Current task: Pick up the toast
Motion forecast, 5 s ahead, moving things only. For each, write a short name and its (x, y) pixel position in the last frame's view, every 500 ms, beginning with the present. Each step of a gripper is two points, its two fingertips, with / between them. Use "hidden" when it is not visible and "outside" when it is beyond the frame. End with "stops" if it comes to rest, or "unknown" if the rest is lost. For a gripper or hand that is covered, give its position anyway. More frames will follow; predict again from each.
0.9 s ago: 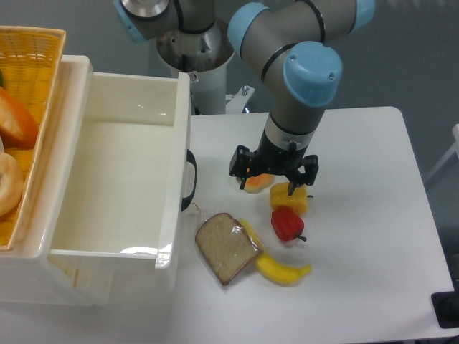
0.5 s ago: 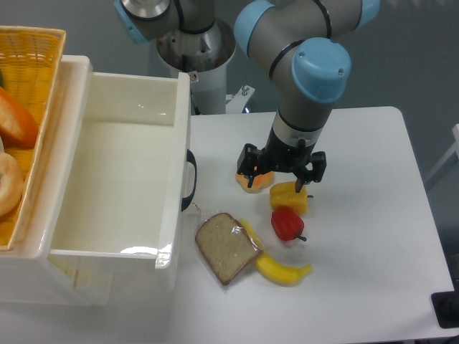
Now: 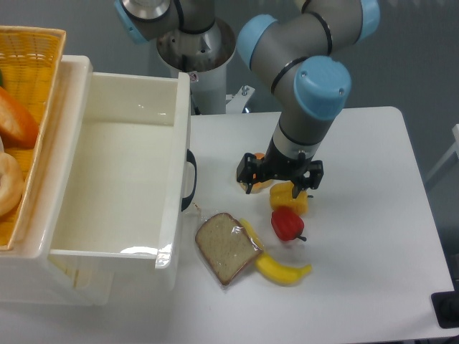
toast slice in plastic wrap: (227, 247) (227, 247) (227, 247) (227, 247) (227, 247) (227, 247) (227, 247) (225, 248) (221, 248) (223, 243) (231, 225)
yellow banana: (272, 263) (272, 263) (272, 263) (272, 263) (272, 263) (272, 263) (272, 263) (270, 264) (264, 268) stops
gripper: (292, 195)/(249, 191) (281, 207)/(241, 204) (277, 216)/(239, 214) (273, 229)/(236, 228) (272, 232)/(236, 232) (270, 239)/(234, 238) (266, 242)/(230, 240) (261, 242)/(230, 241) (244, 243)/(238, 242) (242, 241)/(242, 241) (254, 235)/(254, 235)

